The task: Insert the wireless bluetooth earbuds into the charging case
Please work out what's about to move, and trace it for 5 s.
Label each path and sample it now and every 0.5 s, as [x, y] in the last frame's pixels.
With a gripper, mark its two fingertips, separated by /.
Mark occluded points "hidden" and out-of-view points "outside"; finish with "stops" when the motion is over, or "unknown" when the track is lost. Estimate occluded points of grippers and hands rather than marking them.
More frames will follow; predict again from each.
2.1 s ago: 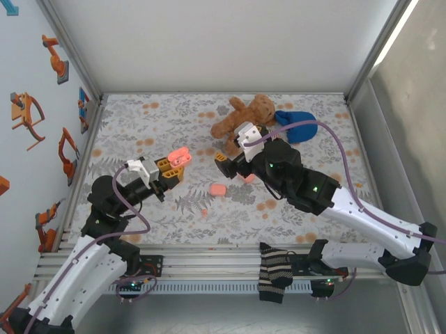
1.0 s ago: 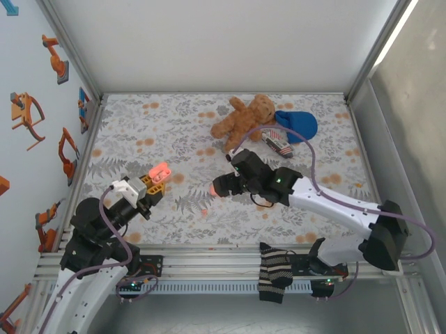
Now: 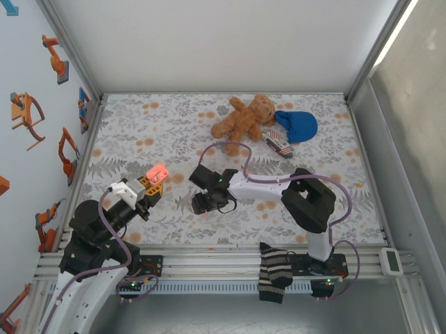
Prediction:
robot's right gripper: [198, 209]/[209, 206] [198, 215]/[210, 209] [206, 215]/[217, 208] [202, 211]/[213, 205] [198, 210]/[208, 205] [200, 212]/[207, 208] stops

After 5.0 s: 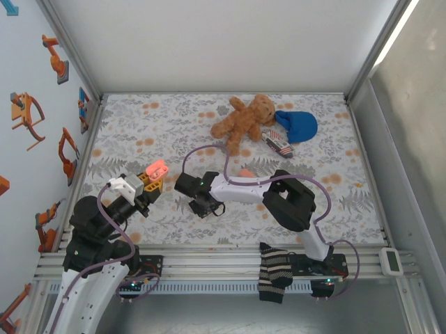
pink charging case: [157, 170] [157, 170] [164, 165] [174, 158] [194, 157] [197, 156] stops
small pink earbud: hidden hidden hidden hidden [208, 142] [203, 146] [202, 148] [200, 150] [199, 152] [199, 153] [199, 157]
robot's left gripper: [156, 175]/[160, 179] [156, 175]/[160, 179] [162, 171]/[166, 175] [174, 163]/[177, 167] [194, 163]/[196, 167] [197, 161]/[200, 166] stops
robot's right gripper: [203, 211]/[208, 208] [206, 205]/[210, 202] [212, 170]/[216, 168] [217, 145]/[222, 142] [209, 142]/[212, 139] [205, 145]/[209, 142] [202, 147]/[205, 144] [202, 150]/[206, 147] [202, 151]/[206, 148] [202, 153]/[206, 149] [200, 155]/[206, 150]

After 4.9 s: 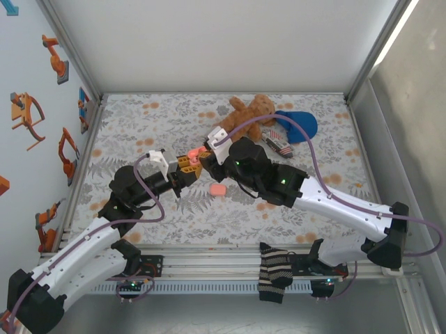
robot's right gripper: [201, 154]/[206, 150] [199, 156]/[205, 150] [198, 154]/[205, 148] [197, 153]/[205, 146] [197, 149]/[207, 141] [218, 137]/[236, 125] [211, 154]/[224, 142] [199, 163]/[209, 152] [199, 161]/[207, 152] [203, 161]/[210, 151] [215, 152]/[226, 141]

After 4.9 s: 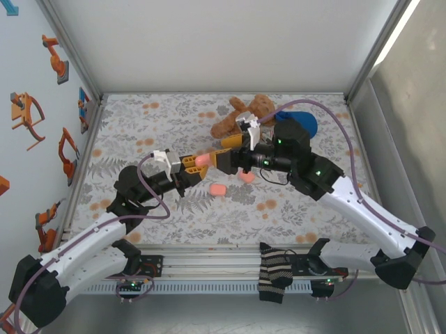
pink charging case: [204, 160] [202, 158] [192, 149] [196, 156] [201, 162] [204, 167] [210, 168] stops
robot's left gripper: [204, 162]/[206, 167] [200, 160]/[203, 164] [190, 152]/[194, 154] [196, 153]/[199, 153] [202, 165]/[205, 164] [203, 170]/[206, 168] [202, 170]/[208, 167] [195, 156]/[203, 153] [148, 138]/[172, 139] [114, 152]/[142, 148] [104, 157]/[131, 151]
robot's right gripper: [211, 155]/[222, 144] [223, 148]/[237, 138] [231, 146]/[248, 138] [236, 149]/[254, 141] [240, 153]/[262, 143] [240, 152]/[266, 141] [239, 152]/[264, 142] [242, 150]/[269, 140] [272, 138]/[302, 133] [311, 147]/[341, 151] [310, 158]/[336, 163]

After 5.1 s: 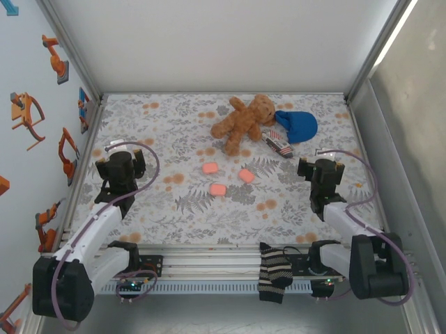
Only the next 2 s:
robot's left gripper: [105, 158]/[132, 152] [112, 158]/[138, 155] [121, 157]/[146, 156] [123, 155]/[147, 154] [125, 155]/[148, 154]
robot's right gripper: [307, 159]/[333, 164] [300, 158]/[324, 160] [303, 153]/[326, 156] stops

